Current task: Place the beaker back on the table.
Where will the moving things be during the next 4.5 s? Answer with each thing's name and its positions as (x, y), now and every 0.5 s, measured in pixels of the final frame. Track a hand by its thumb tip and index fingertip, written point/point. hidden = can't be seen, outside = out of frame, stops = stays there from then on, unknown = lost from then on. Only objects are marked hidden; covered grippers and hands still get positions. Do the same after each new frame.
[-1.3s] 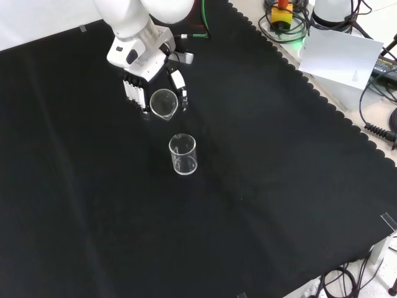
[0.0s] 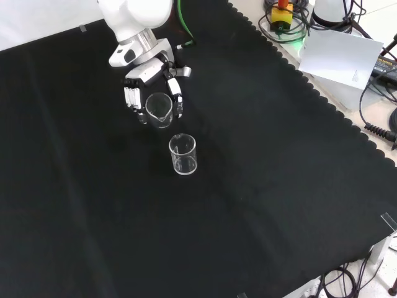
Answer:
clear glass beaker: (159, 110) (159, 118) (157, 124) (154, 127) (153, 128) (151, 129) (148, 128) stops
white five-fingered robot hand: (179, 116)/(145, 122) (178, 124)/(145, 130) (176, 130)/(142, 135) (173, 133)/(139, 138) (172, 135)/(139, 140) (169, 134)/(137, 139) (164, 132)/(132, 136) (163, 127)/(127, 131) (164, 119)/(123, 122) (167, 104)/(123, 104)

